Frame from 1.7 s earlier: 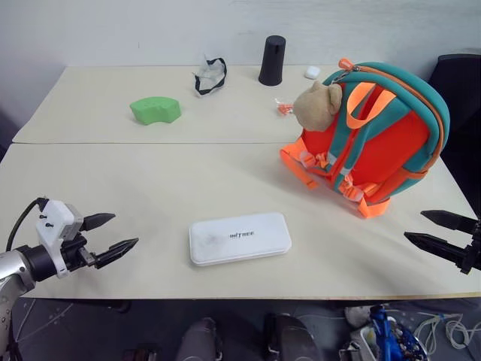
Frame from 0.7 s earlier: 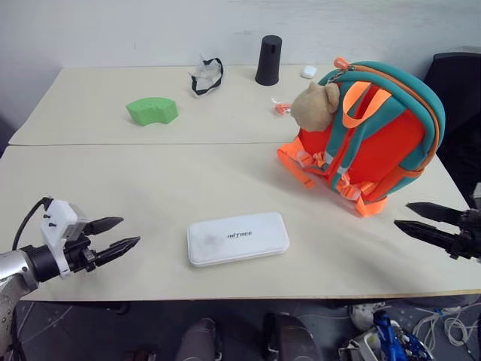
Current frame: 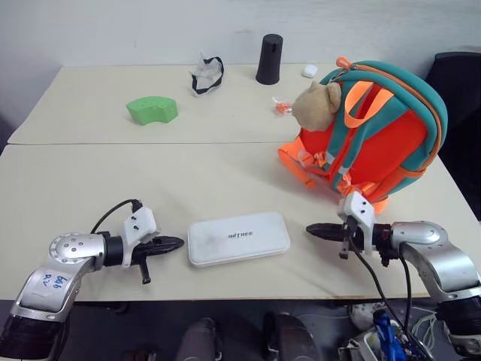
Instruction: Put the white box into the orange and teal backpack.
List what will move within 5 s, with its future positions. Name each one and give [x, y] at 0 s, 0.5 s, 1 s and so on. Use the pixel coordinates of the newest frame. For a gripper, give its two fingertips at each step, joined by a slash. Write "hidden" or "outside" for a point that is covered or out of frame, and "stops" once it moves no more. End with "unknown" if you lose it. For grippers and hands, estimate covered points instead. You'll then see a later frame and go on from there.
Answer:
white box: [239, 239] [243, 234] [246, 231] [245, 230] [244, 228] [244, 226] [244, 223] [241, 216] [239, 210] [216, 187] [200, 167]
left gripper: [182, 241]/[184, 243] [180, 232]/[183, 238] [177, 217]/[183, 224] [196, 226]/[205, 227] [206, 228]/[214, 227] [206, 219]/[213, 218] [208, 216]/[216, 215] [212, 215]/[221, 214] [216, 215]/[225, 213] [195, 198]/[202, 198] [181, 180]/[187, 182]
right gripper: [308, 227]/[305, 229] [302, 234]/[299, 236] [300, 233]/[297, 236] [297, 228]/[294, 231] [294, 228]/[292, 231] [294, 229]/[292, 232] [294, 231]/[292, 233] [293, 233]/[291, 235] [292, 235]/[289, 237] [336, 185]/[320, 190] [349, 157]/[322, 165]

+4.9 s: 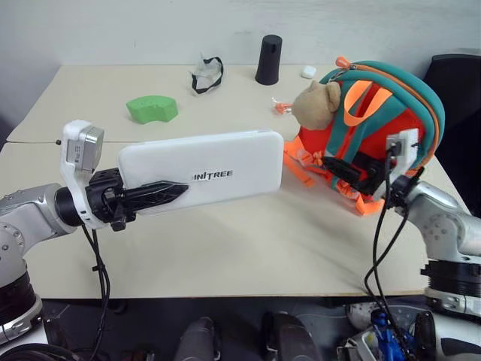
white box: [202, 171] [193, 151] [183, 131] [220, 132] [247, 159] [289, 167] hidden hidden hidden hidden hidden
orange and teal backpack: [374, 134] [365, 151] [356, 167] [352, 191] [356, 187] [356, 186] [349, 190] [343, 193] [320, 187] [317, 184] [314, 183]
tan plush keychain: [316, 107] [313, 136] [310, 164] [304, 190] [307, 194] [298, 190] [281, 189] [264, 184] [259, 193] [276, 204] [275, 208]
left gripper: [183, 184]/[189, 186] [176, 165]/[181, 166] [169, 145]/[174, 146] [199, 145]/[205, 147] [222, 163]/[225, 171] [263, 167]/[267, 176] [291, 173]/[290, 188] [311, 174]/[305, 198] [265, 156]/[258, 194] [255, 149]/[252, 193] [264, 166]/[258, 215]
right gripper: [350, 152]/[321, 159] [345, 179]/[324, 187] [339, 206]/[328, 214] [339, 239]/[331, 249] [335, 223]/[328, 229] [330, 225]/[322, 232] [325, 233]/[317, 240] [322, 237]/[314, 245] [312, 223]/[306, 228] [305, 213]/[298, 217] [301, 211]/[294, 215]

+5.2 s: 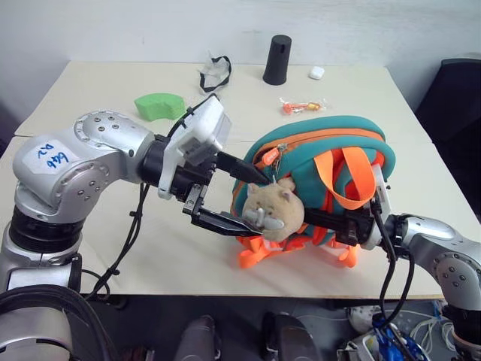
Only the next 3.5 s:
orange and teal backpack: [313, 183] [314, 179] [314, 178] [307, 176] [296, 172] [287, 168] [302, 160] [307, 168]
tan plush keychain: [273, 211] [278, 196] [278, 188] [246, 172] [214, 188] [201, 229] [221, 219] [216, 220]
left gripper: [271, 183]/[263, 233] [270, 178]/[266, 226] [269, 184]/[268, 211] [237, 171]/[239, 189] [206, 186]/[206, 204] [196, 224]/[193, 239] [217, 211]/[218, 229] [195, 198]/[193, 229]
right gripper: [299, 210]/[292, 214] [300, 210]/[294, 214] [300, 209]/[294, 214] [299, 200]/[292, 203] [304, 186]/[297, 189] [313, 177]/[306, 180] [320, 165]/[312, 168] [348, 189]/[328, 212]

